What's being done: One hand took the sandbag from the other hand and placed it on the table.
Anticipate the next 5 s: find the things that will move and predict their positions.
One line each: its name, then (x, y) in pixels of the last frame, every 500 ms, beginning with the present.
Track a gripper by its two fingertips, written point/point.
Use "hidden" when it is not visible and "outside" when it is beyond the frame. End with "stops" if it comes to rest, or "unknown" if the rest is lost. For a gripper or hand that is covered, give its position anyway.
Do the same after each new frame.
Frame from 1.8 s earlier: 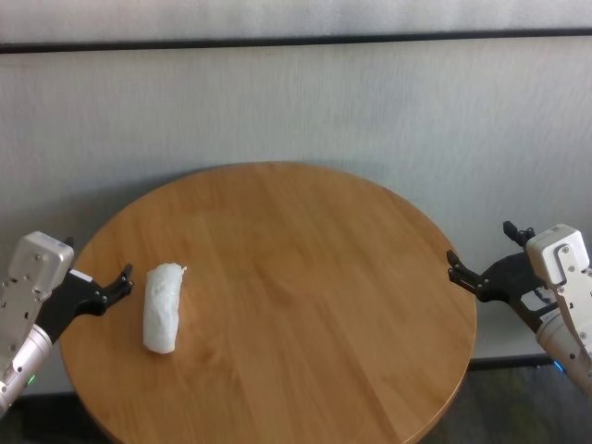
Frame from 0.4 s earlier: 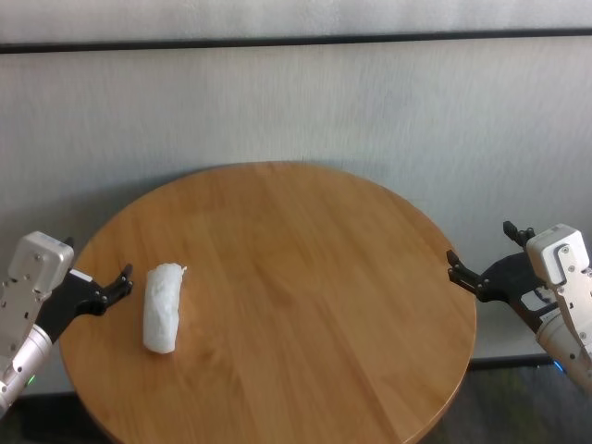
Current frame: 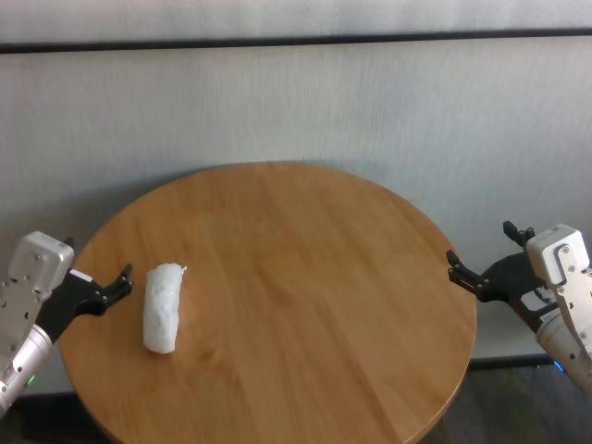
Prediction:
robot's left gripper: (70, 231)/(125, 257) (70, 229)/(125, 256) (81, 226)/(135, 254) (102, 236)/(153, 262) (105, 257)/(156, 276) (108, 274)/(160, 285) (112, 283)/(166, 292) (117, 294)/(171, 303) (122, 300)/(174, 310) (125, 304)/(177, 313) (128, 305)/(179, 315)

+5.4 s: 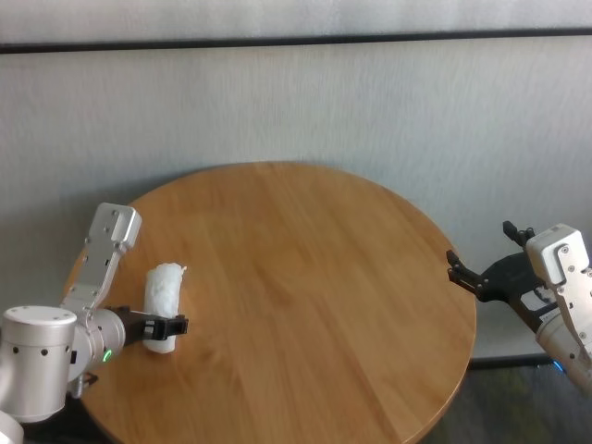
robot's left gripper: (127, 305)/(178, 315) (128, 305)/(179, 315) (130, 306)/(181, 316) (132, 307)/(182, 317) (133, 307)/(181, 317) (139, 309)/(176, 316) (144, 310)/(171, 315) stops

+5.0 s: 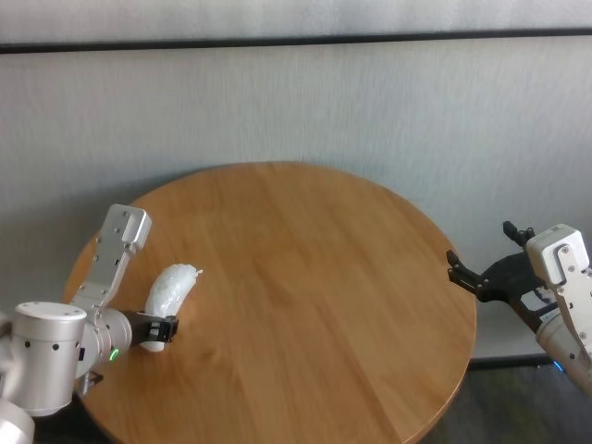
white sandbag: (166, 305) (166, 305) (169, 304) (181, 292) (188, 265) (212, 244) (236, 231) (247, 220) (259, 212) (270, 207) (285, 214)
robot's left gripper: (147, 310)/(168, 315) (147, 310)/(168, 315) (152, 309)/(172, 313) (159, 299)/(179, 304) (167, 275)/(187, 282) (189, 251)/(209, 261) (210, 236)/(230, 248) (223, 224)/(243, 236) (233, 216)/(253, 229) (244, 211)/(264, 225) (261, 217)/(280, 234)

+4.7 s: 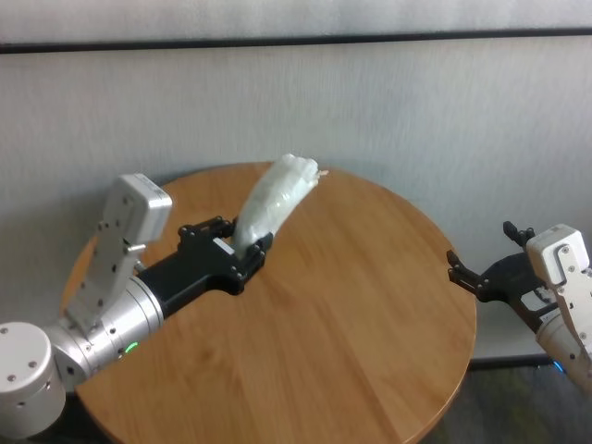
white sandbag: (274, 205) (293, 220) (294, 223) stops
robot's left gripper: (250, 212)/(270, 228) (267, 221)/(286, 239) (272, 226)/(290, 245) stops
robot's right gripper: (447, 254)/(498, 228) (447, 254)/(498, 228) (447, 254)/(498, 228) (447, 254)/(498, 228) (447, 254)/(498, 228) (447, 254)/(498, 228) (447, 254)/(498, 228) (442, 251)/(493, 225) (419, 249)/(469, 220) (407, 241)/(455, 214) (417, 229)/(458, 207)

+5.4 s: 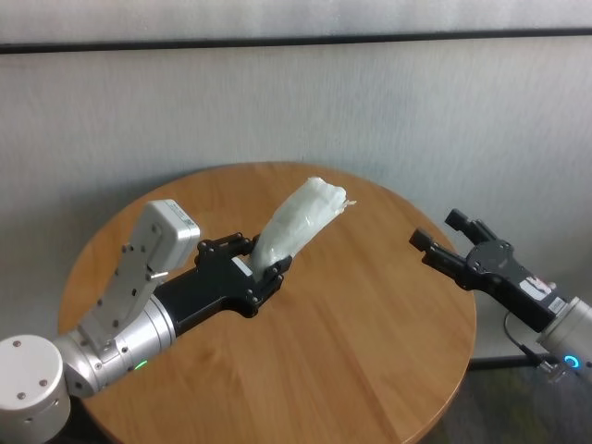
robot's right gripper: (413, 228)/(445, 211) (393, 227)/(416, 215) (360, 232)/(380, 221) (331, 236)/(349, 226) (315, 235)/(333, 226) (307, 227)/(326, 221) (301, 224)/(320, 218) (295, 221)/(315, 215) (291, 219)/(311, 213) (286, 220)/(307, 214) (284, 221)/(305, 214)

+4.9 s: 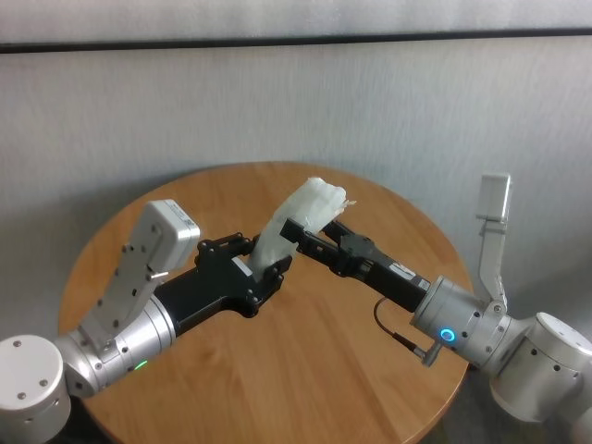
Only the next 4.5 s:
robot's left gripper: (269, 227)/(288, 246) (269, 227)/(288, 246) (269, 227)/(288, 246) (269, 227)/(288, 246) (269, 227)/(288, 246) (269, 227)/(288, 246) (267, 224)/(292, 249) (260, 218)/(298, 256) (256, 215)/(301, 260) (256, 215)/(301, 260)
robot's right gripper: (284, 221)/(305, 214) (285, 220)/(303, 215) (288, 219)/(301, 215) (289, 219)/(301, 215) (289, 219)/(301, 215) (290, 218)/(301, 215) (292, 217)/(303, 214) (293, 216)/(304, 213) stops

